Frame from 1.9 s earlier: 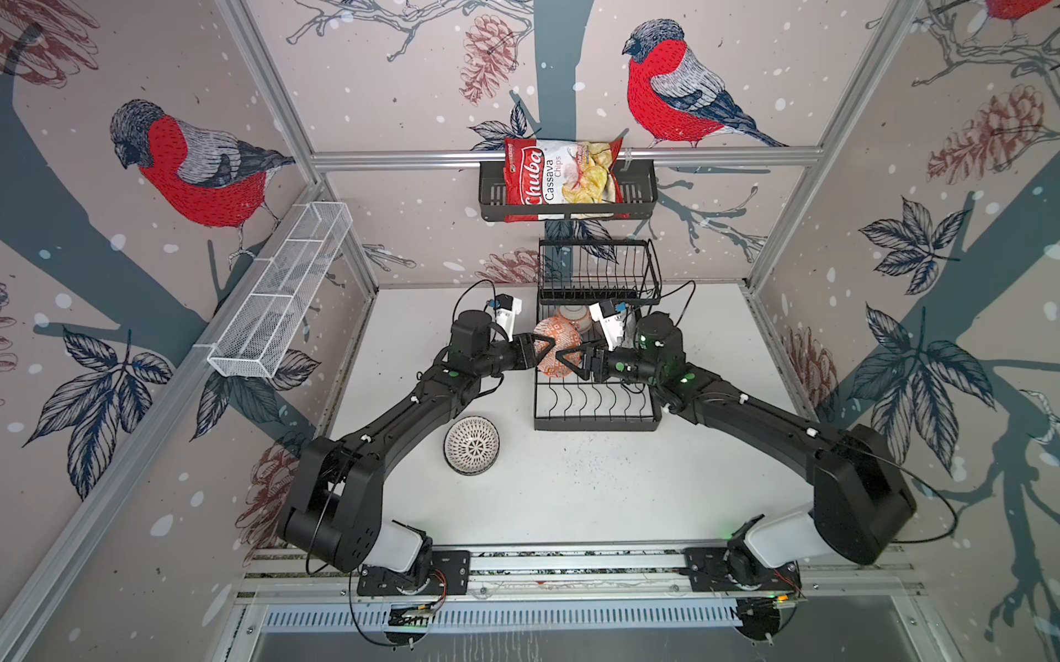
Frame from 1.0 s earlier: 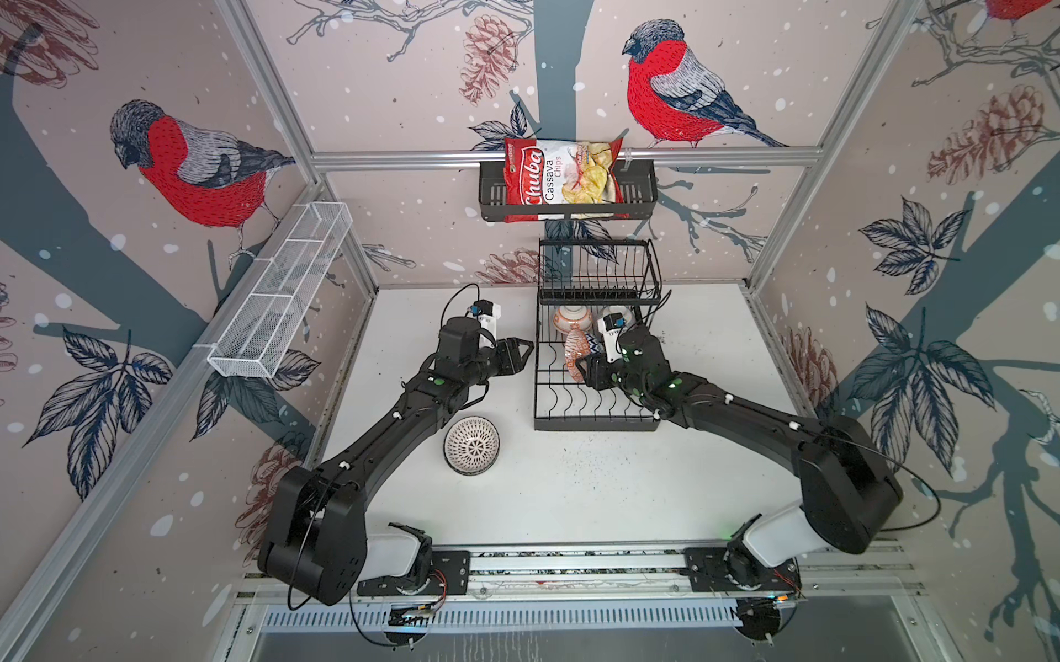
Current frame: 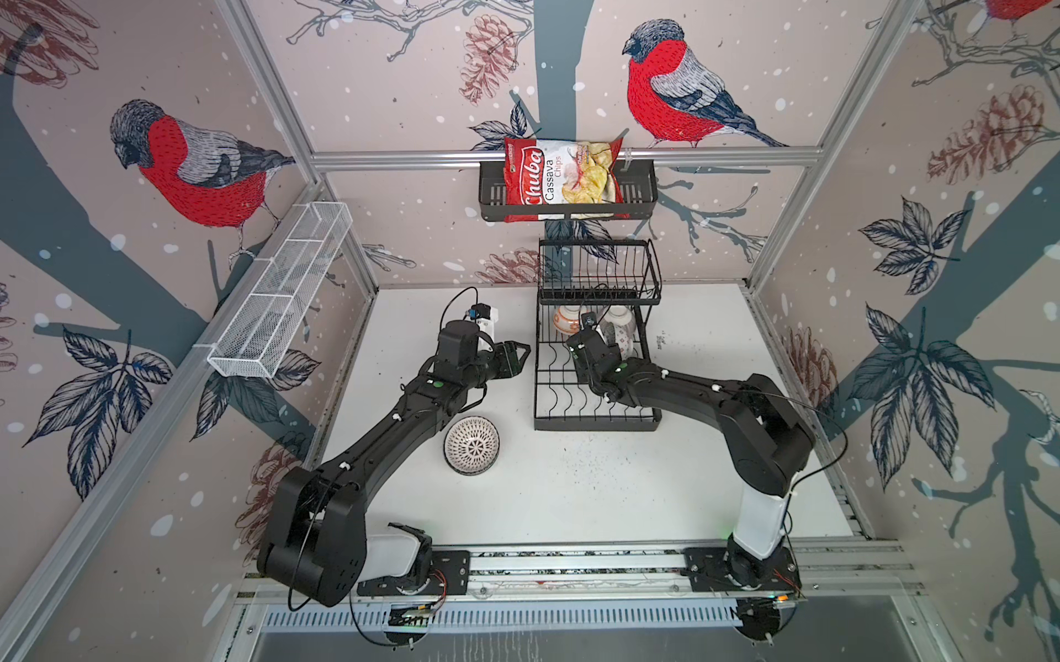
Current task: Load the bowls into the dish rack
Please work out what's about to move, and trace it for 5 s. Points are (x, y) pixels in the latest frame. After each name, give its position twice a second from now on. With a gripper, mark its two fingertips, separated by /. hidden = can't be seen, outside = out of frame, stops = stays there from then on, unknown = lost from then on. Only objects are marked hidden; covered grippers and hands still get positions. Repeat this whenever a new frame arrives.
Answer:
robot's left gripper: (514, 350)/(529, 348) (513, 351)/(529, 349) (513, 353)/(528, 351) (512, 354)/(528, 352) (511, 356)/(527, 354) (511, 357)/(527, 355) (509, 358)/(525, 355) (490, 374)/(508, 369) (463, 402)/(483, 397) (448, 429)/(469, 424) (446, 430)/(466, 426)
robot's right gripper: (582, 354)/(606, 349) (581, 352)/(605, 349) (577, 353)/(600, 352) (577, 353)/(601, 354) (576, 356)/(606, 357) (575, 348)/(605, 349) (575, 342)/(607, 342) (571, 351)/(604, 346) (555, 371)/(587, 358) (550, 376)/(581, 362) (547, 376)/(578, 361)

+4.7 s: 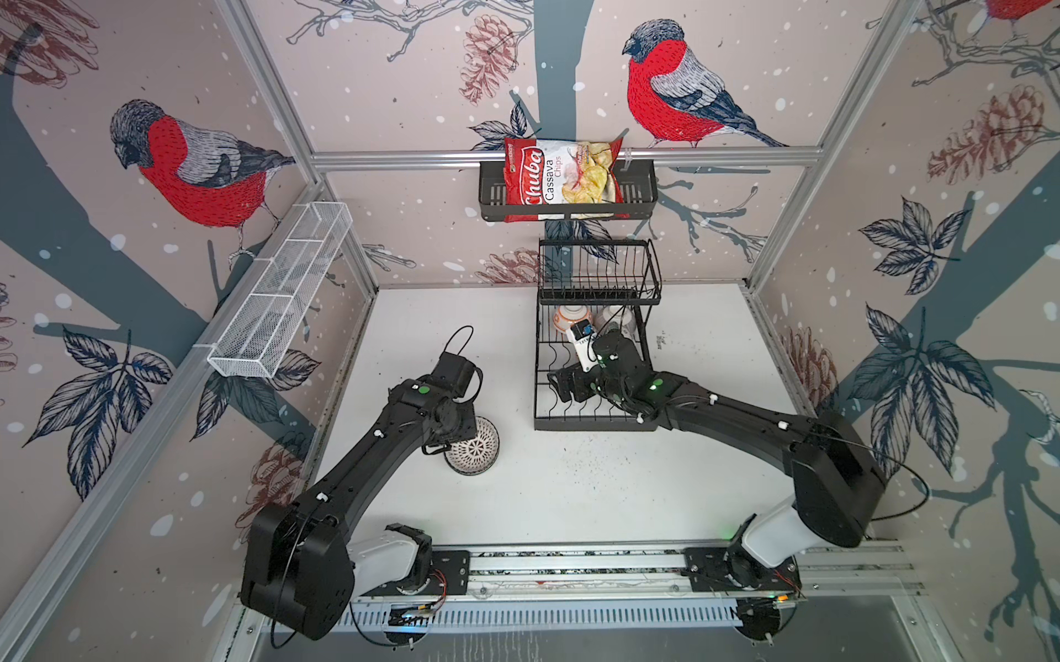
white lattice-patterned bowl: (472, 444) (472, 444) (472, 444) (472, 444) (472, 444) (472, 444) (467, 443) (465, 440) (470, 432) (480, 413) (488, 398)
robot's left gripper: (446, 434)/(467, 430) (455, 424)/(473, 420) (453, 407)/(471, 401) (435, 383)/(453, 373) (426, 391)/(442, 379) (430, 390)/(446, 379) (432, 391)/(448, 380) (432, 392)/(448, 381) (433, 392)/(450, 382) (441, 380)/(462, 368) (460, 380)/(484, 373)
robot's right gripper: (548, 377)/(580, 362) (547, 376)/(578, 362) (514, 401)/(539, 382) (486, 424)/(506, 406) (477, 432)/(491, 419) (482, 425)/(492, 416) (480, 425)/(488, 417) (480, 423)/(482, 421) (488, 414)/(489, 412) (497, 395)/(499, 393) (506, 379)/(508, 378)

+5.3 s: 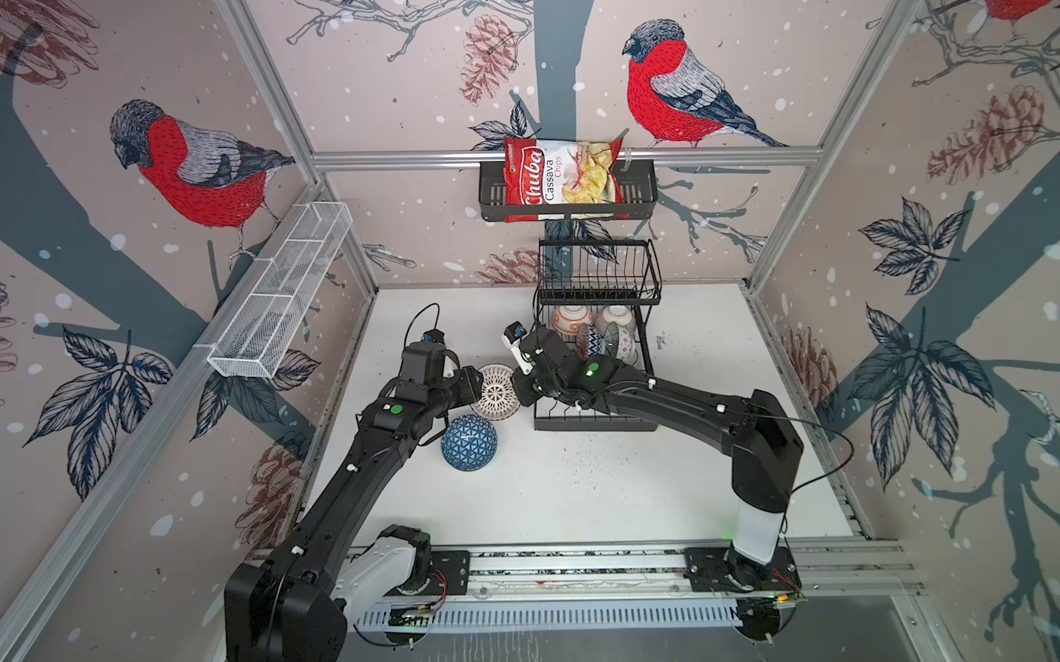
white lattice-patterned bowl: (495, 392) (505, 383) (516, 375) (530, 364) (544, 354) (551, 349) (555, 345) (559, 344) (562, 342) (571, 343) (596, 354)
robot's left gripper: (461, 382)/(482, 377) (482, 383)/(491, 381) (497, 377)/(499, 376) (513, 365)/(515, 364) (533, 355)/(535, 355) (544, 349)/(546, 348) (545, 344)/(546, 344) (545, 346)/(548, 345) (542, 349)/(550, 347) (522, 345)/(535, 344) (509, 350)/(524, 348)
robot's right gripper: (514, 376)/(516, 375) (524, 366)/(526, 365) (535, 361)/(537, 360) (551, 351)/(573, 342) (564, 355)/(589, 342) (561, 356)/(581, 342) (553, 358)/(567, 346) (553, 356)/(565, 347) (556, 352)/(571, 345) (569, 351)/(589, 345) (599, 361)/(624, 357)

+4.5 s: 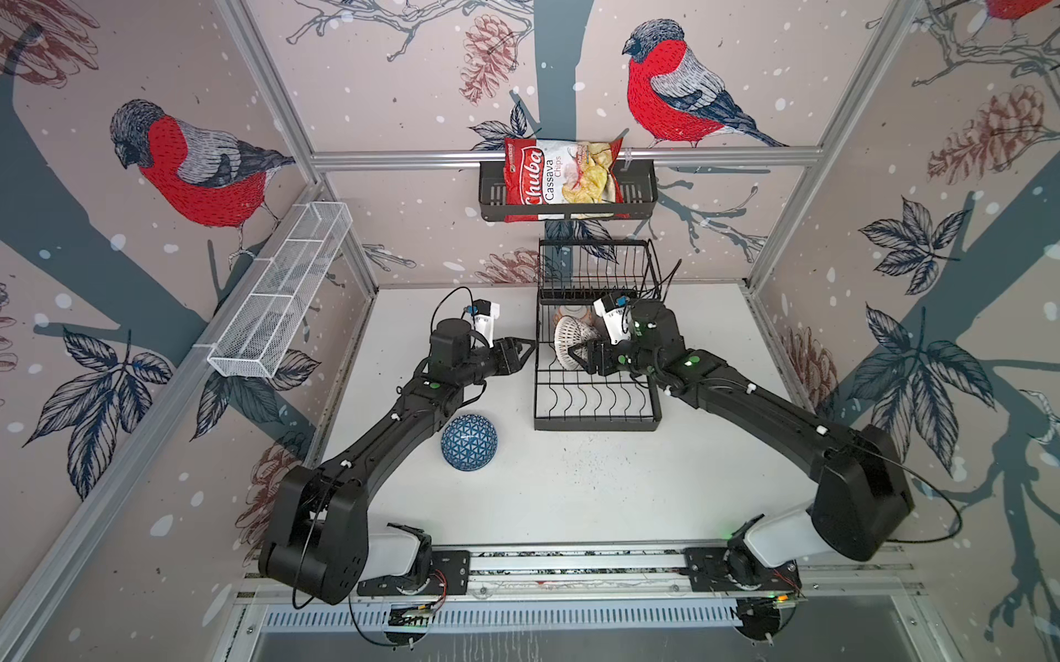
white lattice-patterned bowl: (571, 343) (596, 354) (621, 365) (626, 377) (626, 386) stops
robot's left gripper: (522, 345)/(535, 344) (509, 350)/(524, 348) (504, 351)/(520, 349) (504, 348)/(519, 347) (503, 347)/(519, 346) (502, 349)/(517, 347) (501, 350)/(516, 348) (499, 349)/(514, 348) (498, 351)/(513, 349) (494, 349)/(510, 347) (485, 355)/(501, 351)
robot's right gripper: (569, 351)/(589, 345) (599, 361)/(624, 357) (613, 371)/(640, 367) (615, 391)/(641, 385) (616, 396)/(642, 390) (610, 397)/(636, 392) (608, 398)/(634, 394) (608, 398)/(634, 394) (608, 403)/(640, 398) (608, 391)/(646, 386) (604, 362)/(643, 356)

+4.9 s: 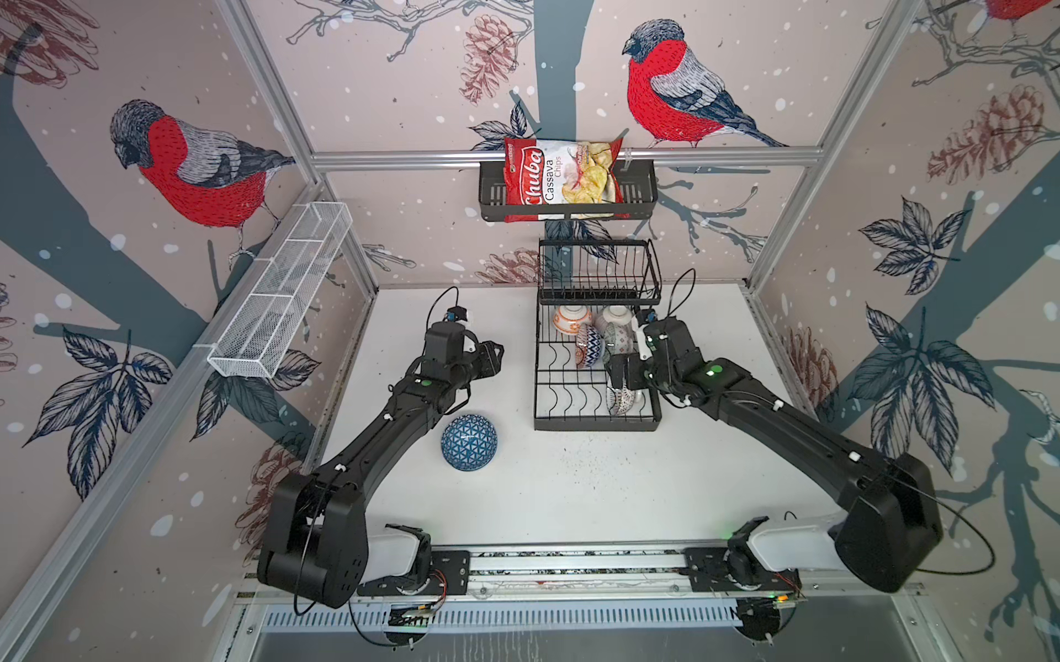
robot's left gripper: (487, 352)/(503, 349) (466, 368)/(484, 362) (452, 406)/(469, 400) (448, 428)/(465, 422) (448, 433)/(464, 427) (447, 439)/(464, 433) (441, 444)/(459, 438) (455, 434)/(472, 428) (474, 427)/(490, 423) (479, 425)/(496, 422) (483, 431)/(500, 429)
robot's right gripper: (608, 366)/(647, 362) (589, 348)/(624, 342) (566, 355)/(598, 344) (575, 349)/(609, 338) (593, 344)/(628, 336) (591, 347)/(625, 339) (590, 348)/(624, 339) (596, 344)/(631, 336) (605, 339)/(641, 333) (653, 327)/(694, 332) (651, 329)/(692, 335)

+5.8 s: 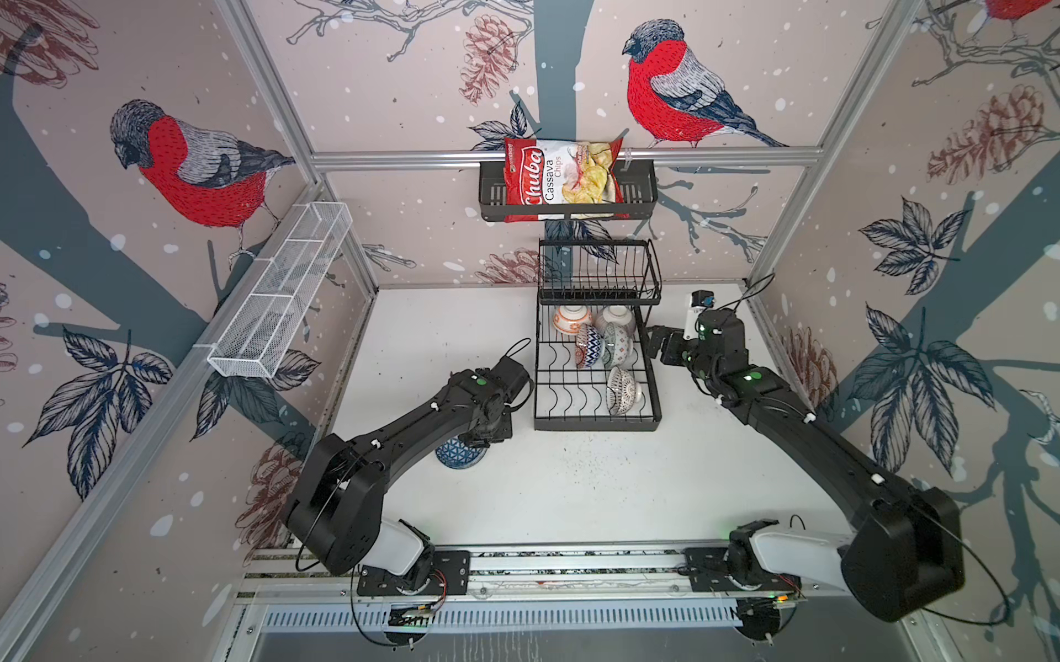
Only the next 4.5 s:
blue patterned bowl: (460, 440) (460, 439) (459, 434) (462, 422) (486, 390) (511, 362) (534, 350) (544, 353) stops
robot's left gripper: (480, 434)/(492, 434) (482, 438)/(488, 437) (482, 436)/(484, 436) (483, 416)/(486, 416) (507, 377)/(509, 376) (534, 348)/(536, 348) (555, 343)/(557, 342) (565, 346)/(567, 346) stops
robot's right gripper: (646, 331)/(685, 336) (643, 333)/(682, 338) (642, 333)/(681, 338) (630, 338)/(666, 340) (608, 348)/(639, 342) (587, 371)/(614, 355) (572, 375)/(596, 354) (558, 375)/(582, 353) (550, 371)/(575, 351) (548, 369)/(570, 351)

